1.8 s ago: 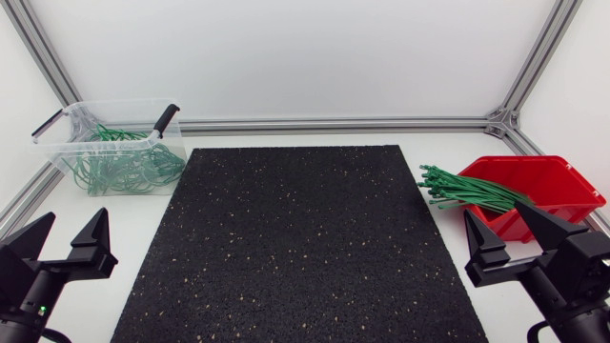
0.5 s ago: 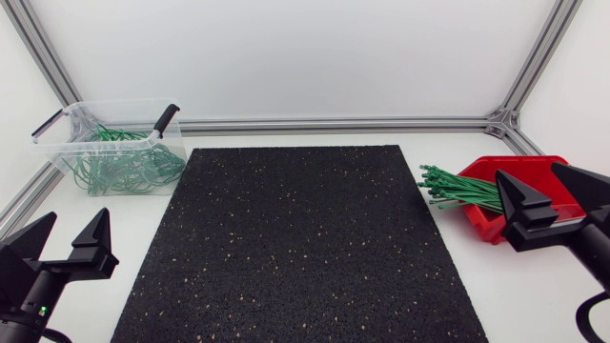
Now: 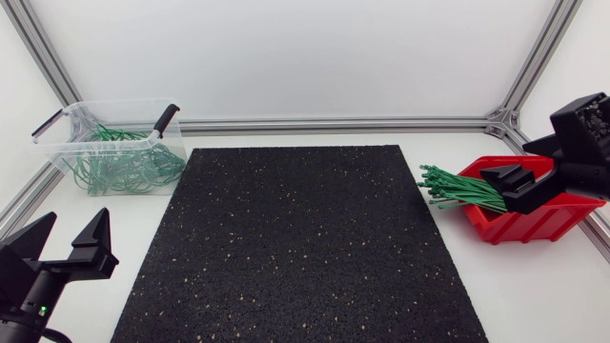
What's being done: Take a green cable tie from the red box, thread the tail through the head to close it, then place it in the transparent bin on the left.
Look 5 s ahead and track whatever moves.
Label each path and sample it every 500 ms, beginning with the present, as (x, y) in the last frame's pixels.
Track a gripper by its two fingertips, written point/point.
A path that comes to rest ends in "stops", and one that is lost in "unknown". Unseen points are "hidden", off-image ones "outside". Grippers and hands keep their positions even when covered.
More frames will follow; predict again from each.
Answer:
green cable tie: (479, 204) (479, 204) (479, 204) (479, 204) (479, 204) (479, 204) (489, 194) (490, 185) (470, 186) (441, 216) (412, 239)
robot's left gripper: (56, 214)/(113, 210) (57, 214)/(113, 210) (56, 214)/(113, 210) (56, 214)/(113, 210) (56, 214)/(113, 210) (56, 214)/(113, 210) (56, 214)/(113, 210) (56, 214)/(113, 210) (59, 214)/(114, 210) (83, 221)/(129, 217) (115, 215)/(151, 209)
robot's right gripper: (474, 175)/(520, 148) (465, 205)/(488, 173) (467, 212)/(478, 179) (456, 214)/(465, 190) (453, 203)/(458, 191) (455, 198)/(456, 197) (460, 197)/(460, 196) (486, 150)/(486, 150) (454, 148)/(454, 148) (401, 173)/(401, 173) (374, 167)/(374, 167)

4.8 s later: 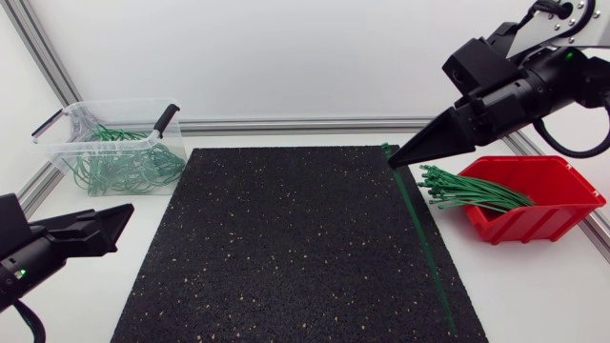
green cable tie: (422, 238) (396, 240) (370, 242) (343, 241) (315, 236) (297, 234) (285, 233) (269, 234) (251, 237) (239, 242) (240, 246)
robot's left gripper: (98, 212)/(138, 207) (135, 213)/(170, 217) (173, 206)/(206, 214) (215, 204)/(253, 216) (237, 188)/(276, 196) (261, 194)/(297, 204) (267, 189)/(296, 195) (269, 180)/(277, 181) (267, 187)/(268, 187) (256, 185)/(256, 185) (265, 203)/(265, 203)
robot's right gripper: (385, 167)/(385, 167) (362, 167)/(362, 167) (333, 180)/(333, 180) (311, 164)/(311, 164) (291, 154)/(291, 154) (289, 146)/(289, 146) (277, 149)/(277, 149) (276, 151)/(276, 151) (262, 154)/(274, 155) (281, 126)/(310, 135) (286, 154)/(300, 152)

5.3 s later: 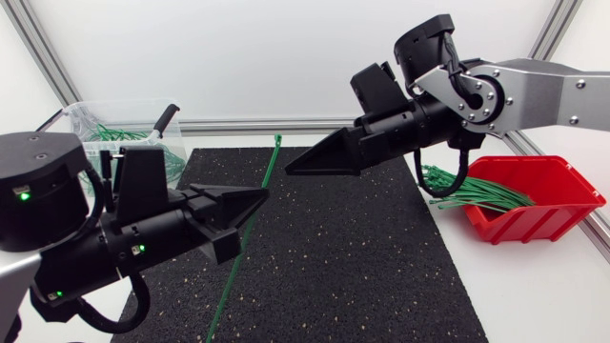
green cable tie: (243, 243) (258, 245) (259, 244) (259, 243) (262, 243) (266, 234) (291, 248) (300, 258) (299, 264) stops
robot's left gripper: (269, 194)/(269, 194) (285, 201)/(286, 201) (286, 197)/(287, 197) (284, 195)/(284, 195) (287, 200)/(288, 201) (281, 198)/(286, 200) (249, 169)/(267, 175) (278, 178)/(292, 199) (296, 186)/(307, 219) (302, 199)/(311, 230) (305, 204)/(311, 224)
robot's right gripper: (281, 173)/(287, 167) (279, 183)/(281, 177) (279, 187)/(280, 182) (279, 186)/(280, 184) (278, 183)/(279, 180) (278, 181)/(278, 181) (300, 212)/(300, 212) (307, 227)/(307, 227) (301, 235)/(301, 235) (294, 240)/(294, 240) (292, 239)/(292, 239)

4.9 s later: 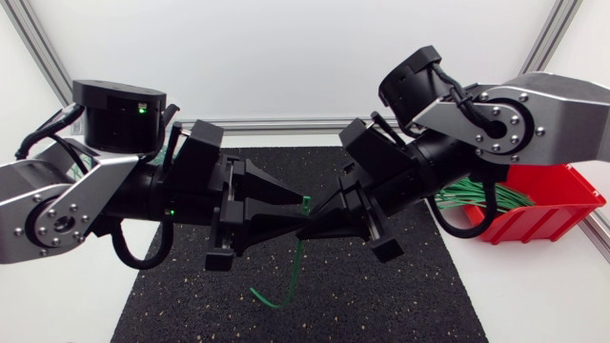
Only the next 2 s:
green cable tie: (295, 267) (293, 255) (290, 243) (287, 231) (281, 227)
robot's left gripper: (305, 203)/(311, 226) (309, 213)/(310, 217) (300, 204)/(300, 205) (296, 170)/(296, 170) (281, 144)/(281, 144)
robot's right gripper: (293, 238)/(293, 238) (292, 240)/(292, 240) (299, 246)/(299, 234) (325, 251)/(329, 214) (337, 259)/(333, 204)

